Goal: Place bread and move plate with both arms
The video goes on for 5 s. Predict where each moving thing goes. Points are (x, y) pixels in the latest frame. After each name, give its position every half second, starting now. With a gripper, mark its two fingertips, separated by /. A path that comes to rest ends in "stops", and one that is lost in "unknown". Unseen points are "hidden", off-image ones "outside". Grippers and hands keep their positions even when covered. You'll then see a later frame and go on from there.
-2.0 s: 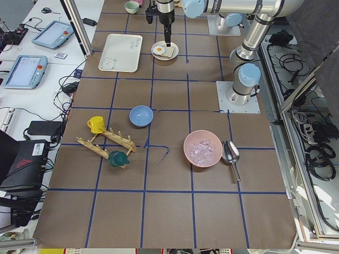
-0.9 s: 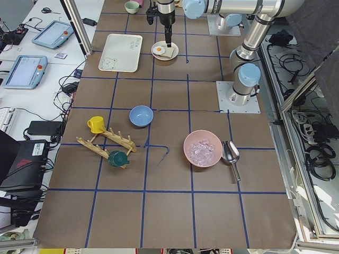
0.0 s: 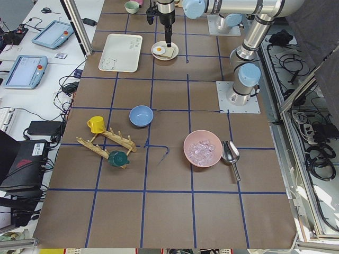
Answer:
robot's right gripper: outside outside outside outside outside outside outside outside (170, 0)/outside stops

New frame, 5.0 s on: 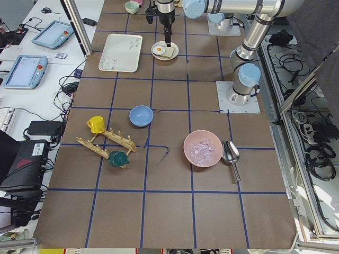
brown-crusted bread slice: hidden hidden hidden hidden hidden (164, 26) (164, 30) (164, 37) (164, 44) (164, 48) (164, 49)
robot's right gripper: (171, 0)/outside (172, 0)/outside outside outside outside (164, 20)/(165, 20) (164, 39)/(164, 38) (165, 45)/(165, 45) (165, 46)/(166, 46) (165, 47)/(166, 46) (161, 47)/(163, 40)

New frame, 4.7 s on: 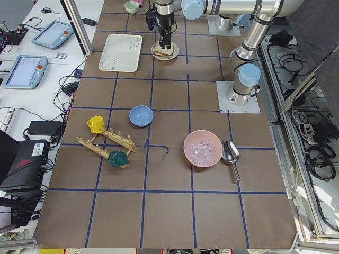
robot's left gripper: (169, 50)/(169, 38) (169, 50)/(169, 39) (165, 55)/(165, 44) (160, 58)/(161, 47) (163, 60)/(162, 48) (161, 61)/(160, 50) (159, 64)/(159, 54) (160, 65)/(160, 57) (162, 64)/(162, 57) (163, 60)/(163, 59) (161, 58)/(161, 57)
robot's right gripper: (164, 48)/(166, 44) (157, 43)/(160, 35) (151, 19)/(152, 12) outside outside outside stops

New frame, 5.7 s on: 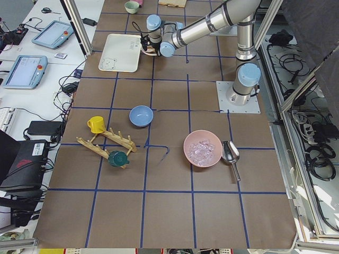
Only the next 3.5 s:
white round plate: (154, 47) (142, 44) (131, 43) (123, 45) (123, 48) stops
brown-crusted bread slice: (153, 45) (141, 42) (130, 41) (122, 44) (122, 46) stops
bread slice with fried egg: (153, 47) (141, 44) (130, 43) (122, 46) (122, 49) stops
robot's left gripper: (158, 55)/(158, 54) (147, 52)/(146, 52) (133, 53)/(133, 53) (123, 55)/(123, 54) (124, 59)/(124, 58) (124, 60)/(124, 52) (127, 57)/(126, 46) (135, 55)/(135, 44)

